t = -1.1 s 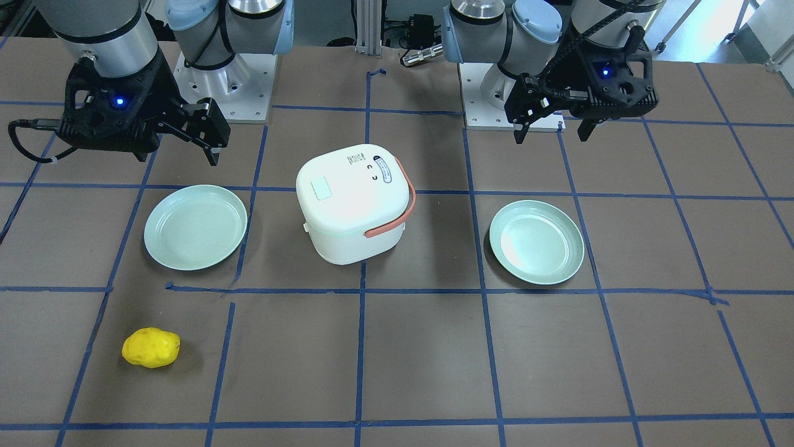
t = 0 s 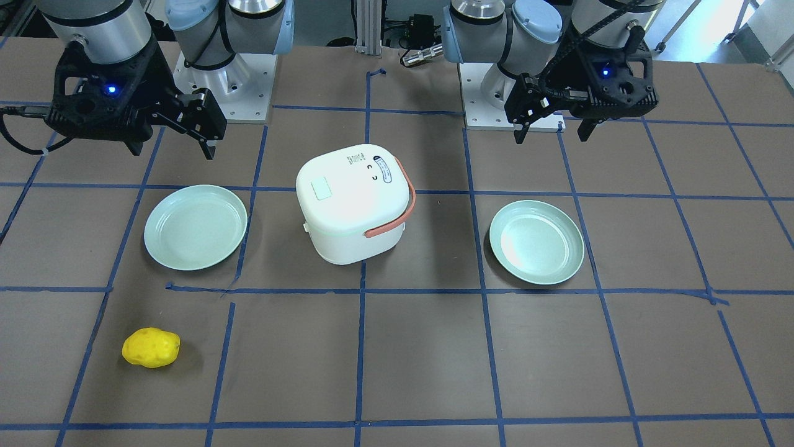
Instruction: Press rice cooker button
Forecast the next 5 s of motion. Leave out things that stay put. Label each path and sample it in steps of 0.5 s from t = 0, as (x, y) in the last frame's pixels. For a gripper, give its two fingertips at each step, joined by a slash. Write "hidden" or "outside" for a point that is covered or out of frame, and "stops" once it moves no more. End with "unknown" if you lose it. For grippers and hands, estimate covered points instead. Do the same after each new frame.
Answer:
robot's right gripper: (209, 154)/(142, 150) (207, 153)/(140, 148) (217, 154)/(150, 149) (258, 155)/(196, 156) (283, 170)/(261, 170) (291, 174)/(291, 174) (302, 178)/(302, 178) (311, 182)/(311, 182) (314, 187)/(314, 187) stops

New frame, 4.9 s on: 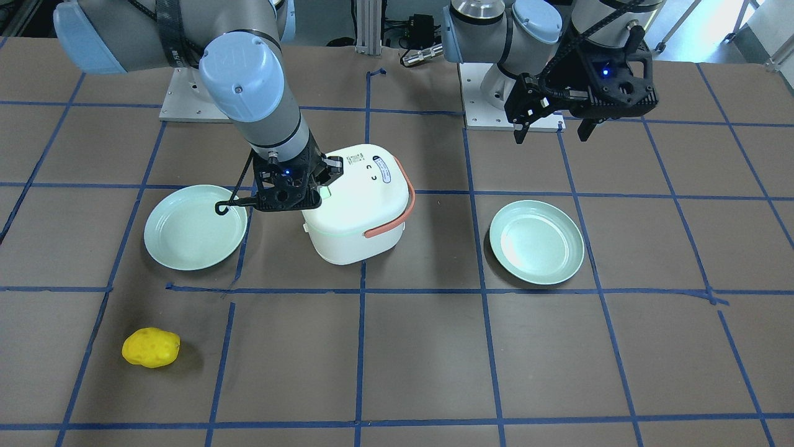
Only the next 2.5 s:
white rice cooker lid: (354, 183) (359, 171) (364, 160) (370, 149) (380, 144) (389, 138)
robot's right gripper: (315, 191)/(315, 191) (315, 190)/(315, 190) (325, 177)/(315, 177) (327, 171)/(276, 166) (278, 181)/(214, 176) (219, 185)/(151, 185)

